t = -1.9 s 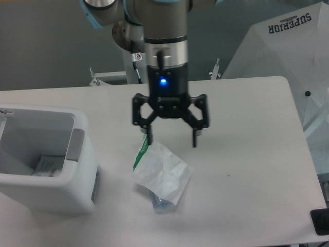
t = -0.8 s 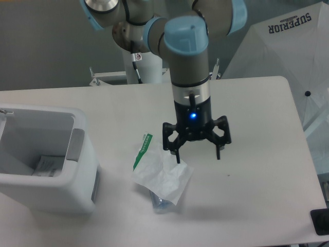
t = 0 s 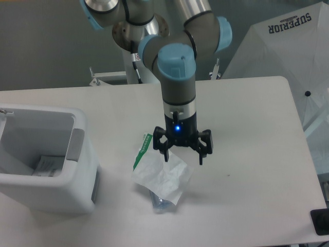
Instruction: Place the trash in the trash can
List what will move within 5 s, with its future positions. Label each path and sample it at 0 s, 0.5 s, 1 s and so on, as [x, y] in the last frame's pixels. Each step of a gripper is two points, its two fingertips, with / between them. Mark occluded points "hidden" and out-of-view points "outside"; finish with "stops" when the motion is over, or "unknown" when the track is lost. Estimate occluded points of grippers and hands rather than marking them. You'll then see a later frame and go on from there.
white plastic bag with green stripe: [161, 170] [161, 170] [161, 170] [161, 170] [161, 170] [163, 169] [166, 169] [169, 169] [171, 171] [168, 172] [159, 174]
clear plastic water bottle: [155, 175] [155, 175] [155, 175] [155, 175] [155, 175] [155, 175] [155, 175] [154, 175] [153, 175] [149, 175] [146, 175]
gripper: [200, 162]/[169, 159] [198, 175]/[166, 178] [176, 185]/[146, 192] [168, 184]/[140, 193] [169, 181]/[142, 191] [168, 180]/[141, 190] [165, 178]/[142, 186] [163, 179]/[143, 185] [159, 180]/[147, 183] [156, 179]/[146, 182] [151, 179]/[147, 180]

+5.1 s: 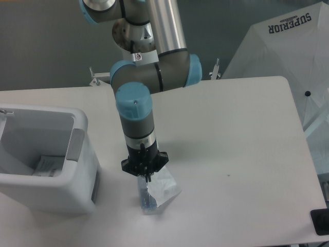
white plastic bag with green stripe: [157, 175] [173, 172] [168, 169] [112, 145] [34, 114] [16, 105] [13, 116] [17, 127] [20, 136] [25, 144] [31, 151]
gripper: [148, 179]/[146, 180] [170, 173]/[169, 173] [172, 158]/[171, 158] [102, 131]/[101, 130] [10, 86]/[10, 86] outside outside outside [7, 127]/[7, 127] [18, 134]/[18, 134] [29, 145]/[29, 145]

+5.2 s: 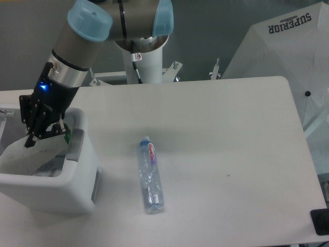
gripper: [29, 145]/[28, 145] [41, 150]/[16, 126] [74, 144]/[38, 123] [177, 152]/[138, 152] [180, 182]/[148, 185] [179, 193]/[149, 197] [178, 200]/[148, 203] [170, 202]/[141, 204] [170, 204]/[141, 205] [169, 204]/[141, 205] [167, 205]/[141, 206]

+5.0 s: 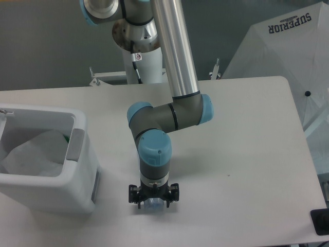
clear plastic water bottle: [150, 175] [150, 175] [150, 175] [150, 175] [150, 175] [149, 174] [151, 167] [170, 169] [164, 165] [141, 154] [94, 152]
gripper: [167, 205]/[141, 206] [166, 205]/[141, 206] [166, 205]/[141, 206] [165, 205]/[142, 206] [163, 205]/[143, 206] [162, 205]/[143, 205] [163, 202]/[143, 203] [193, 202]/[169, 205] [224, 200]/[196, 207] [187, 183]/[154, 189] [105, 184]/[69, 185]

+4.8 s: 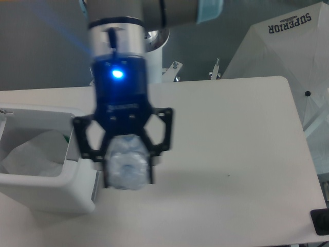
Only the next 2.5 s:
clear plastic water bottle: [129, 148] [60, 155] [28, 161] [30, 168] [37, 171] [37, 171]
gripper: [150, 182]/[115, 186] [58, 190]/[23, 189] [25, 189]/outside [33, 183]/outside [78, 178]/[28, 175] [137, 172]/[89, 172]

